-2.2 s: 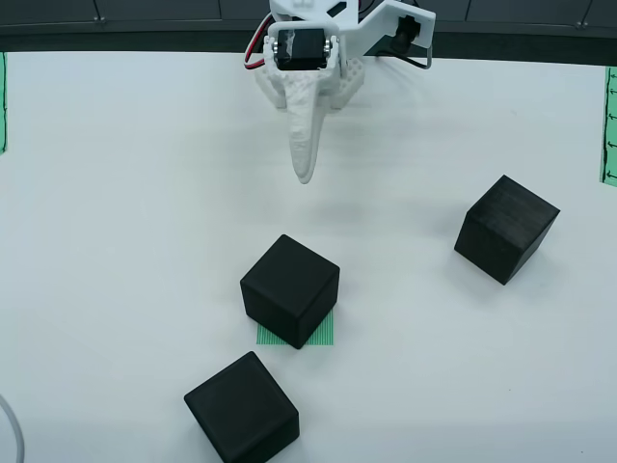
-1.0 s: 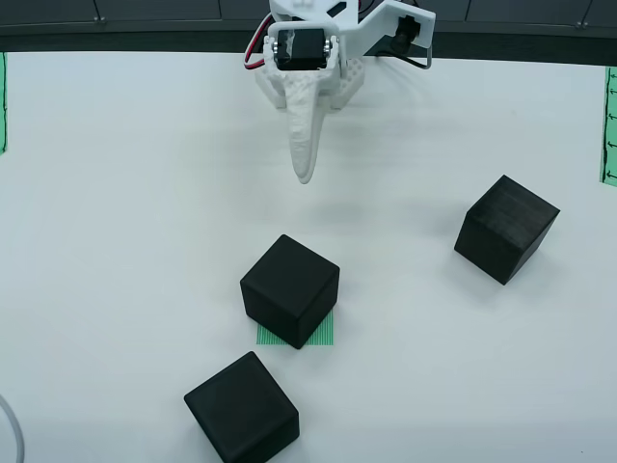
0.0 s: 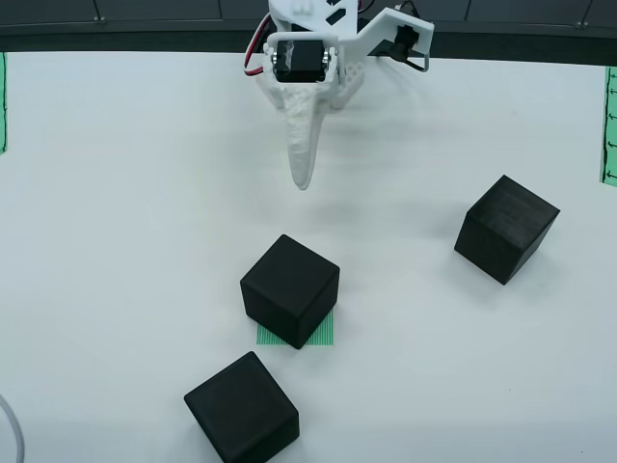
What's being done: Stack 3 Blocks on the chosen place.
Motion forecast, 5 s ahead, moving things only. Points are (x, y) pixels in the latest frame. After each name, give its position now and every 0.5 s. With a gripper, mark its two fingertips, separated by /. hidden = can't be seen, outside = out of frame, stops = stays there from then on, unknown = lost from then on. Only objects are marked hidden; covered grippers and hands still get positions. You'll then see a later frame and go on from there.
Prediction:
black cube: (290, 290) (290, 290) (290, 290) (290, 290) (290, 290) (290, 290) (290, 290) (272, 291) (287, 285) (292, 282) (281, 288)
white robot gripper: (303, 188)/(300, 184) (291, 162)/(291, 157) (259, 176)/(268, 177) (255, 178)/(277, 186) (254, 205)/(296, 222) (252, 232)/(315, 258) (250, 259)/(335, 294) (241, 263)/(303, 309) (266, 257)/(301, 307) (280, 256)/(290, 306) (273, 264)/(272, 314)

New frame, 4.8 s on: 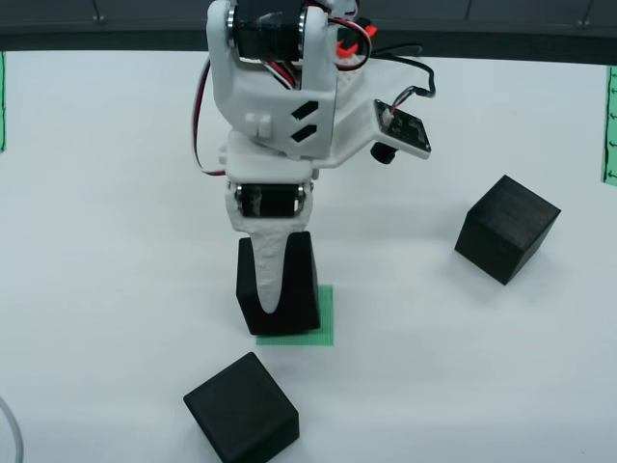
black cube: (278, 285) (285, 292) (285, 300) stops
black cube: (243, 411) (243, 411) (243, 411) (243, 411) (243, 411) (241, 410) (239, 410) (236, 409) (200, 374) (241, 296) (273, 251)
white robot gripper: (271, 260)/(269, 311) (277, 270)/(277, 320) (277, 270)/(277, 329) (261, 233)/(286, 295) (221, 272)/(257, 344) (215, 311)/(254, 383) (219, 343)/(259, 412) (223, 376)/(264, 442) (192, 335)/(222, 399) (225, 256)/(279, 307) (245, 215)/(322, 251)

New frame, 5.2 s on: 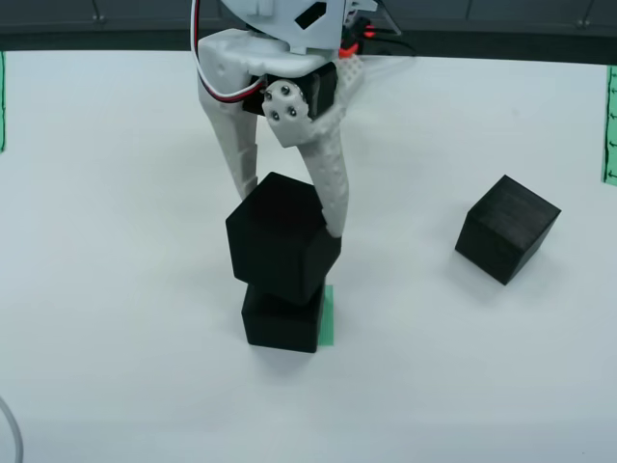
black cube: (283, 238) (277, 263) stops
textured black cube: (506, 230) (506, 230) (506, 230) (506, 230) (506, 230) (506, 230) (504, 226) (487, 205) (461, 175) (413, 151) (292, 159)
white robot gripper: (251, 204)/(335, 234) (244, 235)/(327, 267) (245, 234)/(348, 265) (301, 174)/(415, 179) (415, 176)/(533, 192) (456, 202)/(570, 240) (466, 210)/(555, 247) (447, 197)/(530, 216) (412, 172)/(510, 168) (357, 152)/(469, 134) (239, 155)/(356, 155)

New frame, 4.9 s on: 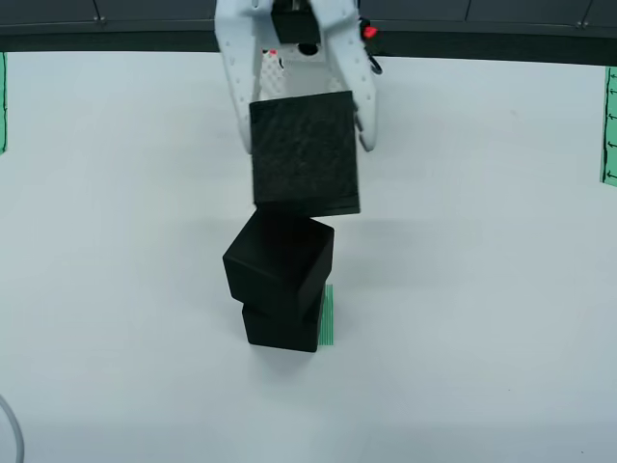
textured black cube: (305, 154) (241, 179) (246, 197) (256, 198) (265, 202) stops
white robot gripper: (252, 152)/(368, 150) (190, 166)/(305, 179) (198, 184)/(308, 198) (208, 186)/(316, 198) (208, 170)/(330, 180) (201, 147)/(323, 159) (230, 129)/(302, 116) (257, 114)/(262, 95) (281, 154)/(280, 146) (290, 172)/(288, 165) (292, 177)/(290, 171)

